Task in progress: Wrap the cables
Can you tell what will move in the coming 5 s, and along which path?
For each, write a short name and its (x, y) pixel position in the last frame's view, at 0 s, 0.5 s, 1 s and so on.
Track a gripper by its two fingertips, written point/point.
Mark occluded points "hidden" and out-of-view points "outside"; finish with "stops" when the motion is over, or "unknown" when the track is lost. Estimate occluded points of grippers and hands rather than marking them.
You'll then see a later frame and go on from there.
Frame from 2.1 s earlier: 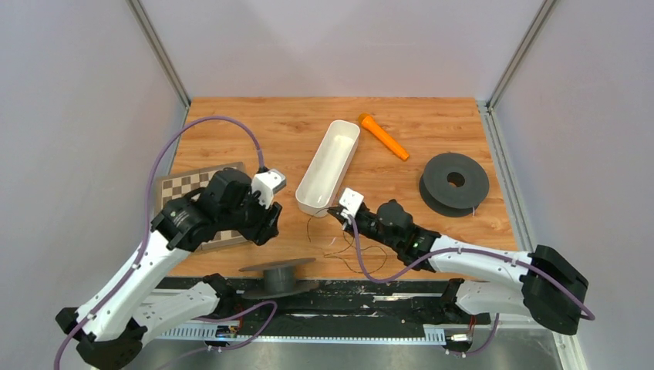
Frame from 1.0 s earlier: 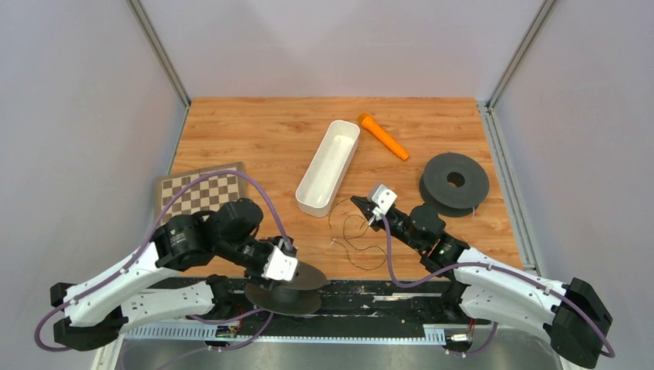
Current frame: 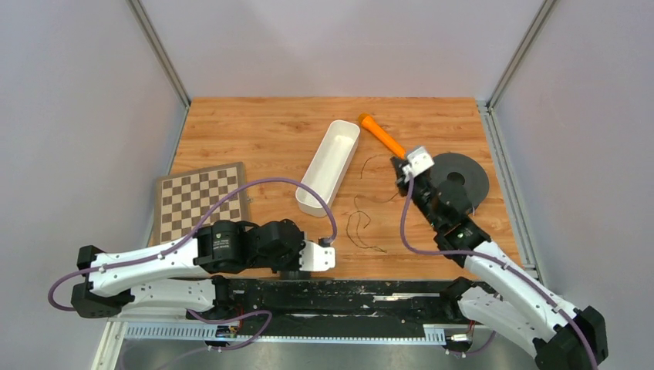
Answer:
dark grey spool: (293, 271) (319, 228) (337, 234) (343, 234) (346, 231) (345, 232) (339, 236) (335, 244) (332, 253) (329, 253) (326, 255)
thin dark cable: (369, 208) (391, 157) (386, 177) (381, 188) (379, 190) (377, 190) (378, 192) (379, 195) (381, 199) stops
robot's left gripper: (301, 253)/(301, 253) (314, 209)/(314, 209) (336, 220)/(336, 220) (335, 207)/(345, 218) (315, 188)/(331, 204) (316, 214)/(331, 228) (324, 218)/(336, 231) (330, 220)/(337, 227) (331, 224)/(331, 224) (325, 230)/(328, 232) (326, 234)/(326, 234)
robot's right gripper: (391, 159)/(392, 158) (407, 105)/(408, 104) (389, 158)/(390, 157) (382, 172)/(383, 171) (368, 183)/(368, 182) (355, 195)/(355, 194) (354, 199)/(354, 198) (349, 204)/(349, 203) (347, 209)/(347, 208) (349, 212)/(350, 210) (348, 215)/(349, 214)

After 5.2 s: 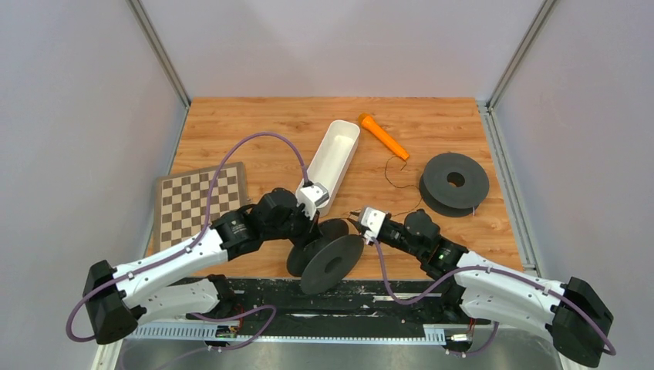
dark grey spool: (325, 256) (304, 228) (289, 219) (287, 218) (286, 206) (277, 181) (267, 162) (274, 168) (282, 188) (284, 203) (286, 213)
thin dark cable: (383, 202) (362, 206) (330, 239) (319, 250) (315, 243) (317, 232) (313, 238) (280, 245) (278, 231) (303, 214) (325, 208)
robot's left gripper: (322, 235)/(322, 235) (296, 203)/(296, 203) (277, 203)/(277, 203) (271, 200)/(271, 200) (270, 193)/(270, 193) (261, 168)/(261, 168) (247, 146)/(247, 146) (252, 148)/(252, 148) (271, 176)/(271, 176) (276, 186)/(276, 186) (280, 197)/(280, 197)
robot's right gripper: (347, 219)/(350, 214) (347, 220)/(358, 197) (332, 236)/(341, 209) (314, 259)/(317, 233) (302, 271)/(305, 254) (326, 250)/(326, 249) (317, 276)/(317, 275) (291, 289)/(291, 288) (269, 226)/(270, 225) (298, 171)/(299, 171) (327, 170)/(327, 169)

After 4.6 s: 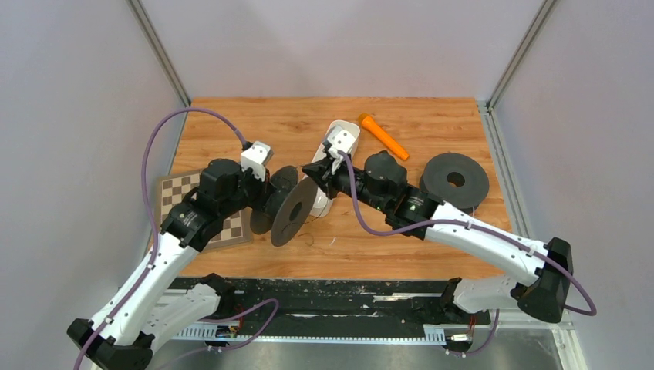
dark grey spool: (284, 205) (286, 215) (285, 218) (284, 221) (286, 221) (294, 213) (302, 203) (303, 196) (296, 187) (284, 175) (278, 173)
thin dark cable: (309, 212) (329, 208) (334, 200) (338, 193) (344, 209) (342, 223) (339, 235) (333, 241) (324, 241) (320, 237) (315, 241)
robot's left gripper: (275, 188)/(275, 188) (280, 196)/(280, 196) (274, 190)/(274, 190) (275, 199)/(275, 199) (278, 202)/(278, 202) (286, 195)/(286, 195) (282, 188)/(282, 188) (279, 178)/(279, 178) (270, 172)/(270, 172) (258, 165)/(258, 165) (251, 163)/(251, 163)
robot's right gripper: (304, 168)/(304, 167) (330, 172)/(331, 171) (327, 202)/(327, 201) (341, 173)/(341, 172) (349, 184)/(349, 183) (348, 219)/(349, 218) (337, 242)/(337, 241) (318, 258)/(317, 253) (307, 266)/(307, 261) (301, 276)/(302, 272) (303, 276)/(303, 275)

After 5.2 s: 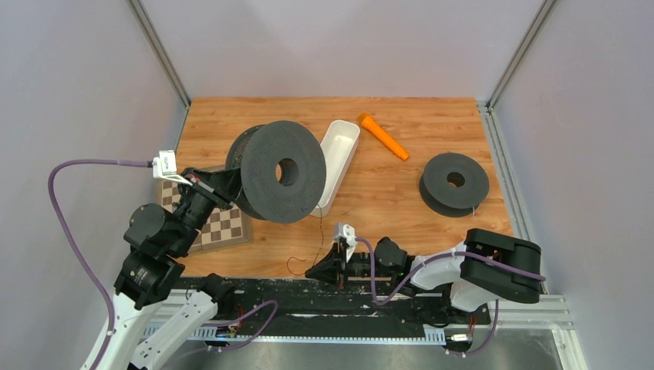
dark grey spool: (276, 172) (278, 174) (283, 186) (287, 197) (290, 205) (296, 218) (302, 229) (304, 219) (305, 211) (305, 210) (312, 224)
thin dark cable: (312, 243) (299, 245) (270, 231) (282, 210) (292, 204) (313, 205) (331, 207) (316, 209) (305, 210) (304, 207) hidden
robot's left gripper: (249, 163)/(249, 163) (256, 164)/(256, 164) (267, 173)/(267, 173) (274, 184)/(274, 184) (279, 190)/(279, 190) (281, 198)/(281, 198) (295, 214)/(295, 214) (292, 205)/(292, 205) (297, 197)/(297, 197) (295, 193)/(295, 193) (304, 200)/(304, 200)
robot's right gripper: (304, 274)/(304, 273) (294, 279)/(294, 278) (270, 248)/(270, 247) (265, 202)/(265, 202) (276, 173)/(276, 173) (316, 169)/(316, 169) (351, 193)/(351, 192) (360, 182)/(360, 182) (351, 194)/(351, 195) (364, 194)/(366, 194) (382, 222)/(389, 210)

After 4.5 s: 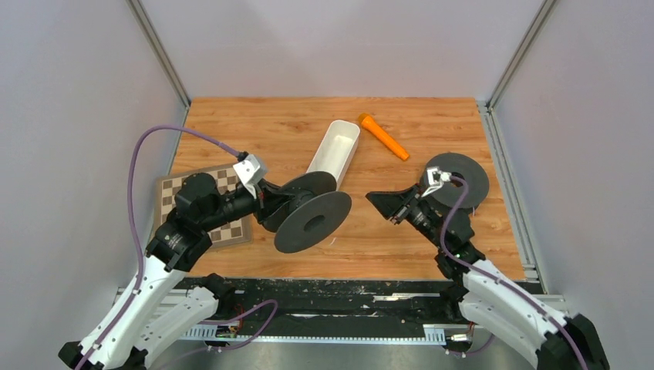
dark grey spool: (306, 211) (312, 225) (317, 236) (319, 233) (320, 231) (321, 227) (323, 214) (322, 197) (320, 180) (313, 169) (307, 165)
robot's left gripper: (295, 193)/(295, 193) (305, 201)/(305, 201) (307, 206)/(307, 206) (309, 202)/(309, 202) (310, 201)/(310, 201) (310, 200)/(310, 200) (307, 184)/(307, 184) (300, 172)/(300, 172) (294, 166)/(294, 166) (286, 161)/(286, 161) (281, 162)/(281, 162)
robot's right gripper: (367, 194)/(369, 193) (382, 223)/(389, 211) (376, 240)/(383, 221) (373, 249)/(378, 229) (364, 246)/(367, 231) (367, 239)/(367, 238) (364, 236)/(364, 235) (338, 226)/(338, 225) (330, 198)/(330, 198) (325, 191)/(325, 191) (311, 195)/(313, 195)

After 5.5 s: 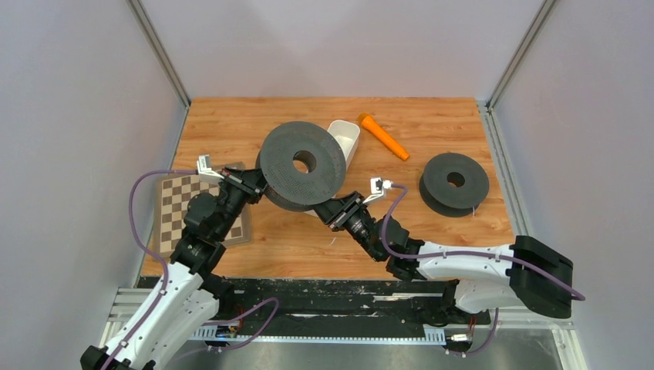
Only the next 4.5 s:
dark grey spool: (301, 167) (305, 176) (313, 187) (314, 199) (313, 200) (309, 186) (306, 180) stops
robot's left gripper: (276, 165)/(276, 165) (277, 170)/(277, 170) (283, 177)/(283, 177) (293, 183)/(293, 183) (294, 187)/(294, 187) (288, 177)/(288, 177) (281, 175)/(281, 175) stops
robot's right gripper: (310, 198)/(312, 199) (333, 212)/(337, 212) (369, 204)/(379, 200) (366, 171)/(384, 162) (347, 206)/(352, 198) (377, 199)/(382, 189) (334, 231)/(340, 216) (317, 224)/(325, 211) (314, 215)/(317, 209) (303, 212)/(303, 211)

